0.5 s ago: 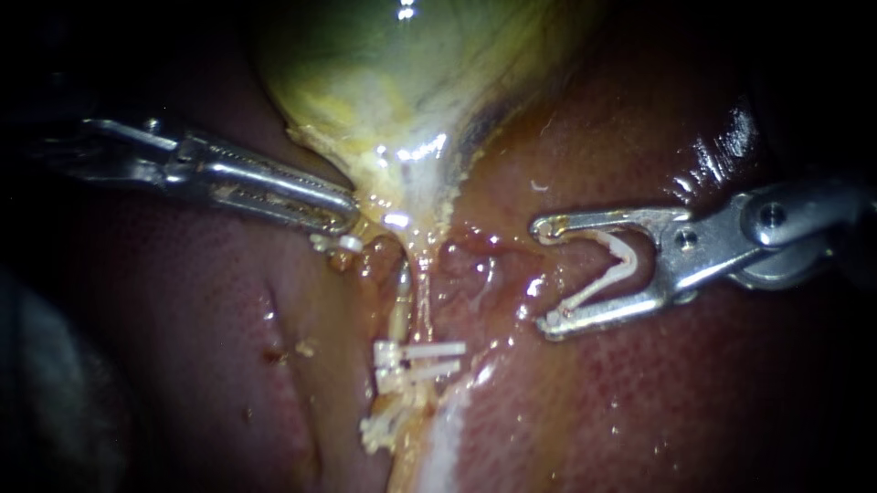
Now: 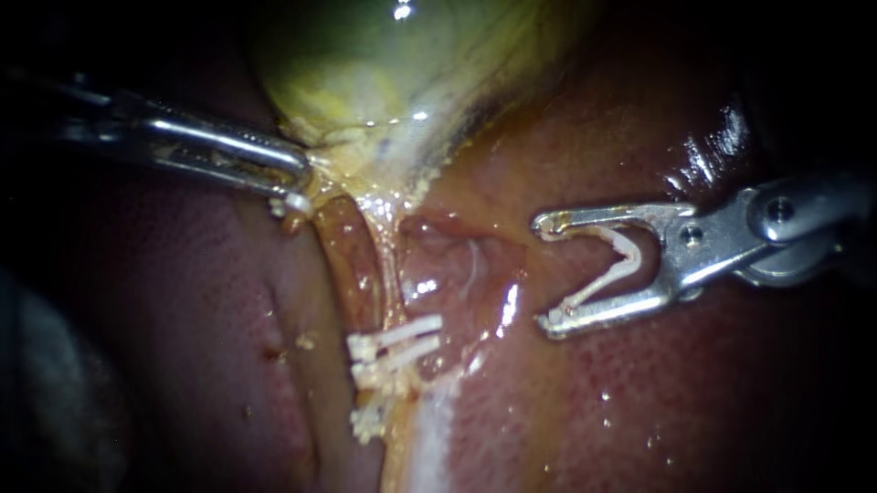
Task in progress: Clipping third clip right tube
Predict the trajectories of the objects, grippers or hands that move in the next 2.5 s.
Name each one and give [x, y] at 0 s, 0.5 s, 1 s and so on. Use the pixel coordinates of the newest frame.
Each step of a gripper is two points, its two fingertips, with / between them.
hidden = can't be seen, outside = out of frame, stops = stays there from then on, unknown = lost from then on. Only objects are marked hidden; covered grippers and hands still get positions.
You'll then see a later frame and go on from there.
white surgical clip: [600, 270] [540, 256] [482, 249] [425, 241] [367, 234] [359, 205]
thin tissue tube: [393, 299] [392, 299] [391, 294] [390, 289] [389, 285] [396, 277]
right gripper: [534, 225]/[539, 326] [486, 216]/[474, 300] [429, 215]/[415, 287] [372, 215]/[355, 274] [315, 214]/[296, 262] [310, 196]/[299, 212]

